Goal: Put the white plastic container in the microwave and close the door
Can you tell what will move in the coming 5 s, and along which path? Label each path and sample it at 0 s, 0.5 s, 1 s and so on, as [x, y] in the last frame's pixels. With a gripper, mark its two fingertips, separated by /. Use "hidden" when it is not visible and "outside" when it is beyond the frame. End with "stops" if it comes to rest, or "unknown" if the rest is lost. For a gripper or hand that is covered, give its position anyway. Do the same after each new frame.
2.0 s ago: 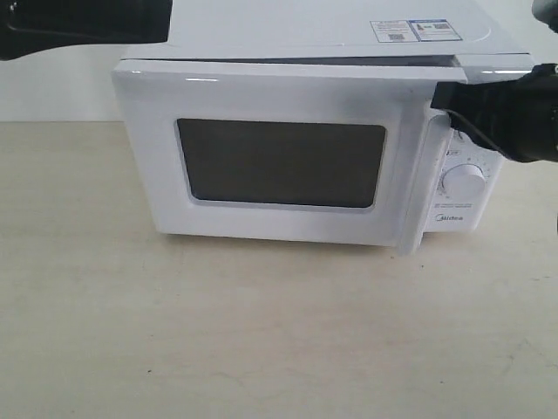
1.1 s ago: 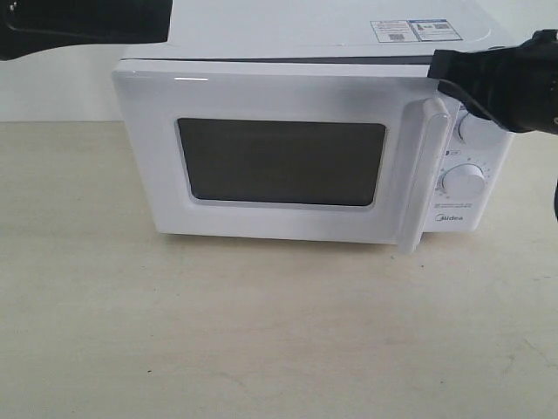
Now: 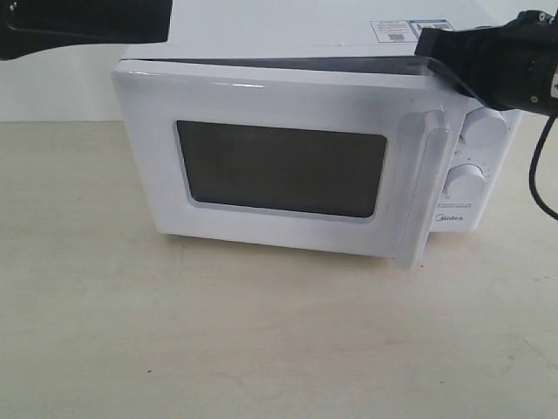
white microwave door: [288, 159] [288, 160] [288, 160] [287, 158] [286, 155] [285, 152] [284, 148] stops
robot's left gripper: [176, 16]/[178, 18] [176, 16]/[178, 18] outside outside outside outside outside outside outside outside outside
robot's right gripper: [435, 57]/[435, 57] outside [386, 87]/[386, 87] [352, 121]/[352, 121] [377, 108]/[377, 108] [377, 94]/[377, 94] [378, 99]/[379, 99] [389, 89]/[389, 89] [451, 57]/[451, 57] outside outside

